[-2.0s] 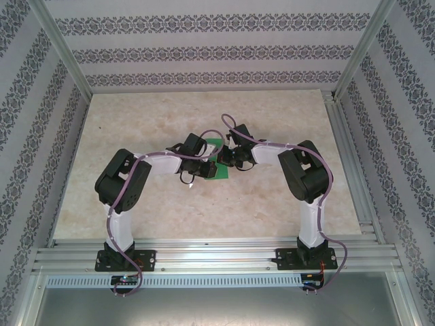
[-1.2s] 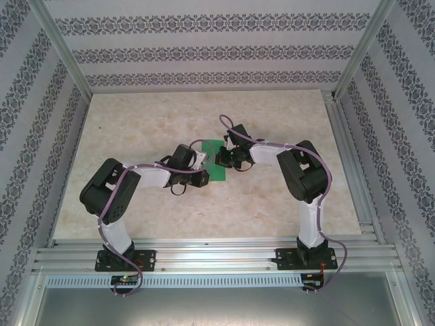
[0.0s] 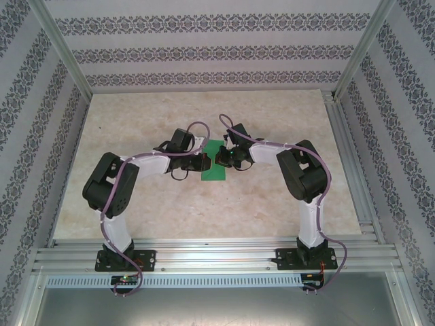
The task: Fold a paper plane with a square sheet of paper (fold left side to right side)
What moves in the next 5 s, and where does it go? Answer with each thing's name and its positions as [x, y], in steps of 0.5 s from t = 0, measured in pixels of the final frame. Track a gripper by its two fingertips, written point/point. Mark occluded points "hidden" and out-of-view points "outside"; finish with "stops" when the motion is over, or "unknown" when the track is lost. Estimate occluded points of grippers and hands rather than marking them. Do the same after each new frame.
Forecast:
robot's left gripper: [210, 165]/[211, 165] [209, 171]/[209, 171] [208, 171]/[209, 171] [208, 171]/[208, 171] [208, 171]/[208, 171] [208, 171]/[208, 171] [206, 168]/[207, 168] [213, 169]/[214, 169] [213, 171]/[214, 171] [210, 175]/[211, 175] [206, 181]/[207, 181]
robot's right gripper: [217, 163]/[217, 163] [217, 163]/[217, 163] [215, 163]/[215, 163] [214, 164]/[214, 164] [226, 157]/[226, 157] [217, 159]/[217, 159] [217, 163]/[217, 163] stops

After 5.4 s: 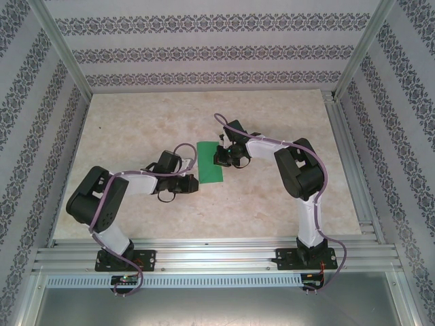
robot's left gripper: [198, 188]/[199, 188] [192, 172]/[200, 170] [199, 171]/[205, 168] [203, 169]/[205, 168] [205, 166]/[206, 166] [198, 164]/[208, 161] [204, 163]/[212, 159] [210, 163]/[212, 162] [208, 160]/[209, 160] [206, 156]/[207, 156] [206, 157]/[207, 157]
robot's right gripper: [216, 164]/[216, 164] [220, 152]/[224, 153] [219, 161]/[222, 162] [221, 165]/[224, 166] [225, 161]/[228, 162] [224, 165]/[226, 165] [224, 165]/[226, 165] [224, 164]/[226, 165] [232, 153]/[237, 155] [226, 149]/[233, 154] [217, 150]/[222, 154]

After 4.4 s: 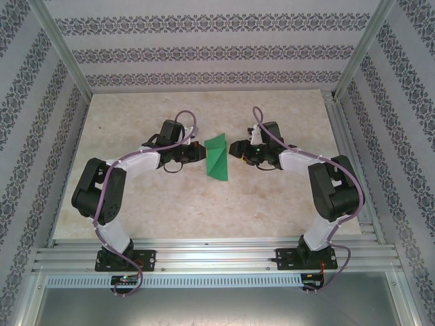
green paper sheet: [217, 157] [217, 157] [216, 158] [218, 152] [222, 143] [223, 142] [225, 142] [227, 145] [230, 152] [234, 160] [231, 157]
robot's left gripper: [206, 155]/[207, 155] [206, 157]/[207, 157] [204, 163]/[206, 162] [195, 153]/[206, 154] [208, 158]/[223, 166] [210, 153]/[219, 159] [207, 160]/[219, 167] [208, 158]/[223, 168] [215, 155]/[222, 159] [216, 158]/[218, 159] [204, 157]/[206, 157]
robot's right gripper: [228, 152]/[235, 157] [218, 151]/[223, 156] [217, 150]/[218, 152] [221, 147]/[221, 147] [224, 140]/[224, 140] [225, 142]/[225, 142] [228, 139]/[228, 139] [230, 137]/[230, 137] [229, 138]/[229, 138] [229, 134]/[235, 139] [249, 143]/[257, 150]

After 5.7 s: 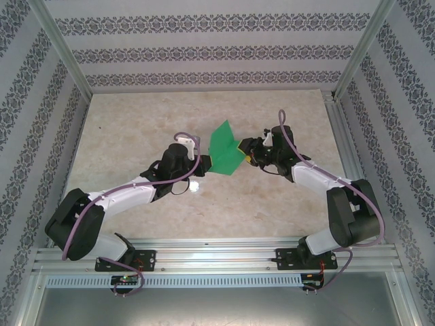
green paper sheet: [225, 150] [234, 160] [225, 164] [225, 166] stops
robot's left gripper: [209, 160]/[211, 160] [196, 160]/[209, 163] [209, 176]/[223, 182] [229, 177]/[246, 183] [231, 177]/[239, 179] [225, 177]/[234, 179] [221, 164]/[231, 164] [225, 158]/[232, 159] stops
robot's right gripper: [237, 147]/[240, 153] [239, 152]/[239, 152] [237, 155]/[237, 155] [235, 158]/[235, 158] [234, 159]/[235, 159] [237, 152]/[244, 156] [250, 155]/[258, 159] [244, 167]/[252, 169] [224, 185]/[236, 184] [216, 182]/[229, 180] [221, 182]/[226, 181]

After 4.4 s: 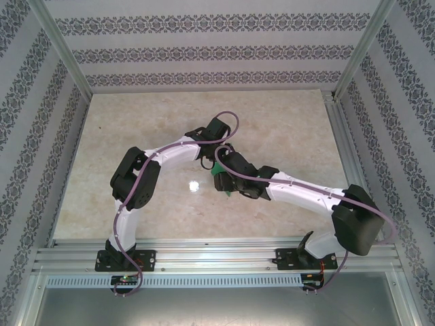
robot's left gripper: [225, 157]/[231, 157] [225, 157]/[231, 157] [216, 158]/[228, 158] [202, 153]/[205, 151] [215, 159]/[217, 158] [216, 157]/[218, 156] [216, 161]/[217, 160] [215, 161]/[217, 160] [215, 161]/[217, 160] [206, 155]/[211, 153] [228, 145]/[232, 144]
robot's right gripper: [218, 182]/[230, 180] [219, 182]/[226, 181] [224, 179]/[224, 179] [224, 180]/[224, 180] [225, 181]/[225, 181] [227, 180]/[227, 180] [230, 182]/[230, 182] [229, 178]/[229, 178] [229, 175]/[229, 175] [229, 178]/[229, 178] [228, 179]/[228, 179]

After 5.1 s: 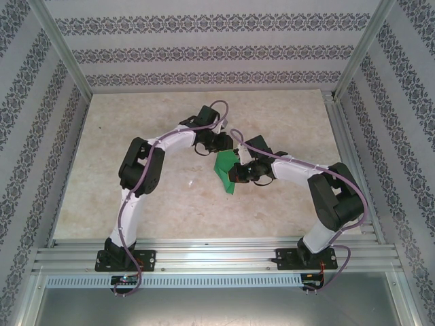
robot's left gripper: [228, 149]/[232, 148] [227, 155]/[230, 155] [223, 157]/[228, 156] [228, 150]/[232, 150] [231, 154]/[236, 153] [225, 158]/[229, 158] stops

